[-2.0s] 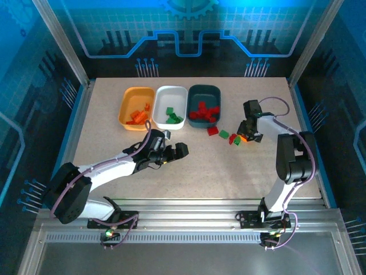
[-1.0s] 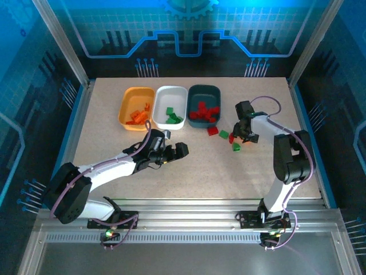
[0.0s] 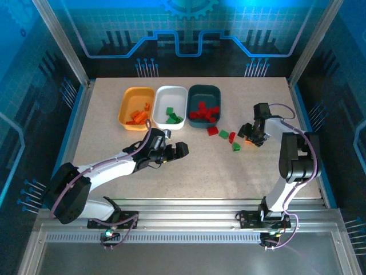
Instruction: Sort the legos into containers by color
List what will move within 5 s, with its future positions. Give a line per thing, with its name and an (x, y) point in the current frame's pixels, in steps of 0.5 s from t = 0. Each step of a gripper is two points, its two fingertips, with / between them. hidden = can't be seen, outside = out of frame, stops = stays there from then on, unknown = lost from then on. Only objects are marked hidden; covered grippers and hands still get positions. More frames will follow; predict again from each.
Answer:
orange lego brick: (249, 140) (249, 139) hidden hidden hidden hidden (137, 120) stops
robot's left gripper: (172, 155)/(187, 151) (170, 154)/(186, 149) (155, 150)/(170, 142) (126, 147)/(136, 133) (127, 157)/(131, 140) (129, 157)/(133, 140) (141, 157)/(149, 144) (168, 168)/(182, 161) (172, 160)/(186, 154) (167, 158)/(181, 152) (138, 162)/(147, 147)
robot's right gripper: (241, 136)/(252, 142) (244, 132)/(254, 136) (245, 134)/(250, 136) (234, 124)/(238, 126) (155, 117)/(159, 116) (137, 113)/(145, 111) (162, 117)/(173, 115) (227, 140)/(240, 143) (232, 149)/(239, 150) (227, 147)/(233, 147) (172, 117)/(178, 116)

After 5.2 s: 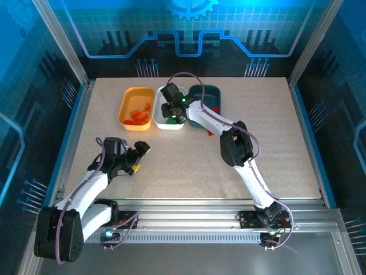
green lego brick: hidden (224, 134) (224, 134) (224, 134) hidden hidden hidden hidden hidden hidden (162, 120)
robot's left gripper: (140, 163)/(149, 149) (150, 165)/(161, 153) (164, 163)/(177, 152) (164, 160)/(177, 150) (164, 159)/(176, 149) (164, 157)/(176, 147) (163, 158)/(175, 148) (160, 158)/(173, 148) (137, 153)/(145, 138) (143, 157)/(152, 143) (162, 160)/(175, 151)
robot's right gripper: (166, 112)/(174, 110) (196, 120)/(208, 118) (219, 138)/(230, 133) (220, 134)/(230, 130) (217, 135)/(226, 132) (213, 141)/(222, 138) (214, 138)/(222, 136) (215, 141)/(221, 139) (186, 125)/(192, 124) (171, 113)/(180, 110) (208, 133)/(224, 131)

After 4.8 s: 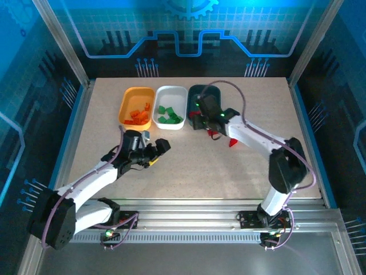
square red lego brick: (213, 131) hidden (213, 131) hidden hidden hidden hidden (212, 99) (212, 99) (212, 99) hidden
robot's left gripper: (158, 157)/(170, 147) (162, 160)/(175, 151) (161, 159)/(175, 150) (161, 158)/(175, 150) (176, 151)/(187, 141) (153, 140)/(163, 130) (151, 146)/(161, 136) (159, 155)/(170, 146) (155, 156)/(168, 147) (124, 149)/(134, 134) (125, 154)/(133, 138)
robot's right gripper: (197, 121)/(210, 119) (208, 135)/(223, 132) (206, 131)/(218, 129) (210, 135)/(218, 133) (209, 115)/(218, 115) (199, 103)/(211, 103) (220, 118)/(236, 120) (229, 142)/(243, 147) (231, 138)/(234, 139) (205, 101)/(208, 101) (198, 105)/(210, 106)

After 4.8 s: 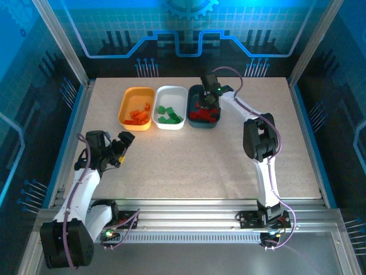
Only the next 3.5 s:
robot's left gripper: (124, 154)/(133, 138) (122, 145)/(130, 132) (118, 137)/(127, 125) (110, 134)/(118, 119) (110, 136)/(128, 130) (117, 131)/(136, 130) (123, 127)/(141, 128) (123, 126)/(141, 128)
robot's right gripper: (202, 104)/(206, 105) (205, 109)/(220, 110) (196, 115)/(216, 109) (211, 125)/(233, 116) (232, 131)/(253, 124) (233, 136)/(251, 131) (235, 128)/(254, 124) (235, 128)/(254, 125)

